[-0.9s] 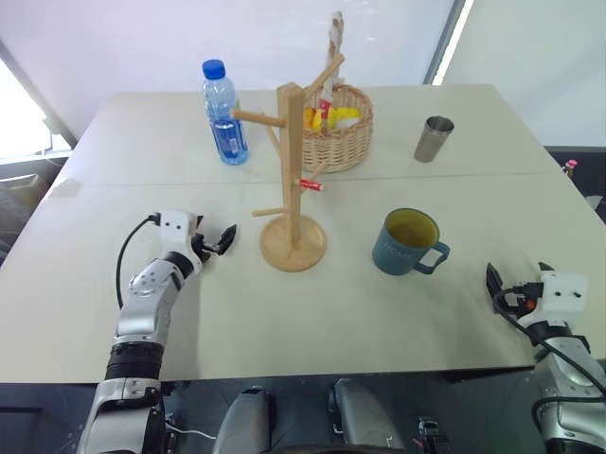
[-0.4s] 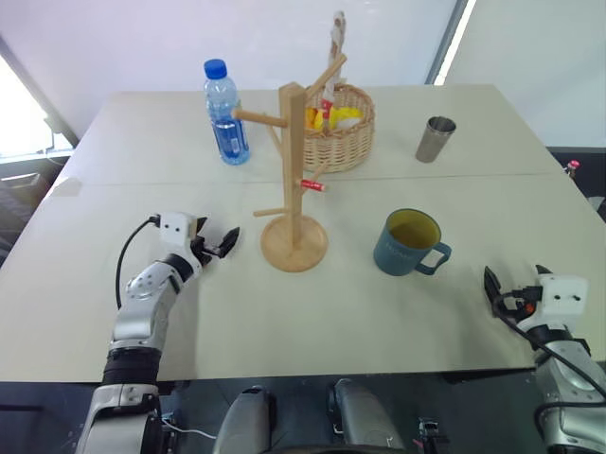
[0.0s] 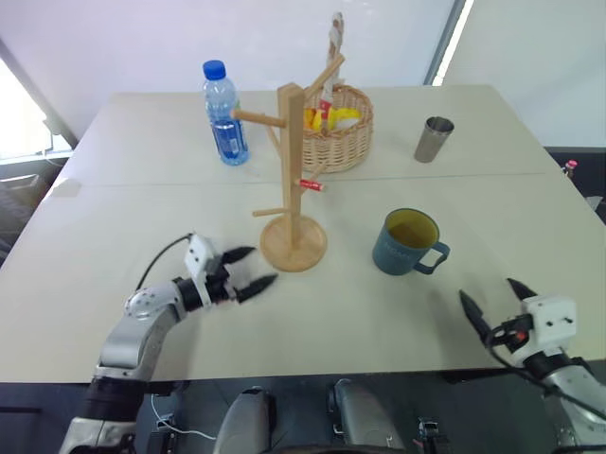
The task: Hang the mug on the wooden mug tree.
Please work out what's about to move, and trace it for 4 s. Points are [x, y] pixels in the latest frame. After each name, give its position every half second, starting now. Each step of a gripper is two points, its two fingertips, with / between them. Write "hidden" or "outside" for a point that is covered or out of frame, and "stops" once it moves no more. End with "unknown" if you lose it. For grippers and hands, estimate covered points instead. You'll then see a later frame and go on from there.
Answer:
teal mug with yellow interior: [408, 242] [408, 242] [408, 242] [394, 241] [357, 239] [327, 230] [314, 222] [303, 219] [308, 222]
left gripper: [256, 248]/[277, 274] [316, 270]/[329, 316] [314, 272]/[329, 317] [302, 265]/[318, 307] [272, 246]/[292, 284] [244, 225]/[267, 259] [245, 217]/[268, 252] [246, 211]/[269, 247] [241, 210]/[264, 244]
right gripper: [459, 289]/[508, 278] [423, 269]/[470, 256] [422, 261]/[468, 253] [411, 247]/[442, 242] [384, 221]/[399, 215] [361, 193]/[364, 184] [342, 185]/[345, 178] [327, 182]/[329, 176] [357, 179]/[372, 153]

